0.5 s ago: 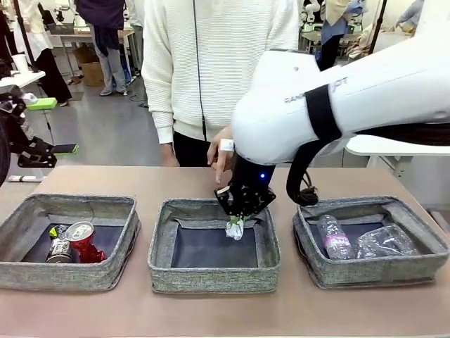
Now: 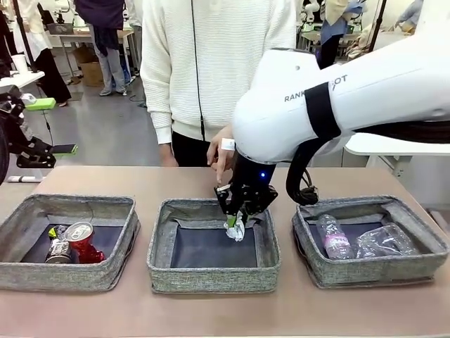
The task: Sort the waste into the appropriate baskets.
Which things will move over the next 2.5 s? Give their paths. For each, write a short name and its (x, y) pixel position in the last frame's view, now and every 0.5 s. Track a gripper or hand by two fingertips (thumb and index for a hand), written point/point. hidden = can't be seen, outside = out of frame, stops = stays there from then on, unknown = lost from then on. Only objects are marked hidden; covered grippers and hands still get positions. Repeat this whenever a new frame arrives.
crumpled white paper: (235, 228) (243, 244) (248, 254) stops
hand on the left: (178, 168)/(172, 177) (177, 168)/(171, 177) (174, 168)/(169, 178) (168, 168)/(164, 179) stops
hand on the right: (209, 165)/(219, 184) (210, 165)/(220, 180) (214, 157)/(222, 167) (222, 141)/(227, 148) (233, 153)/(239, 161) (244, 165)/(250, 174)
robot's right gripper: (242, 222)/(231, 222) (250, 223)/(222, 223) (246, 214)/(211, 209) (284, 140)/(276, 100) (367, 142)/(382, 92) (374, 153)/(389, 106)

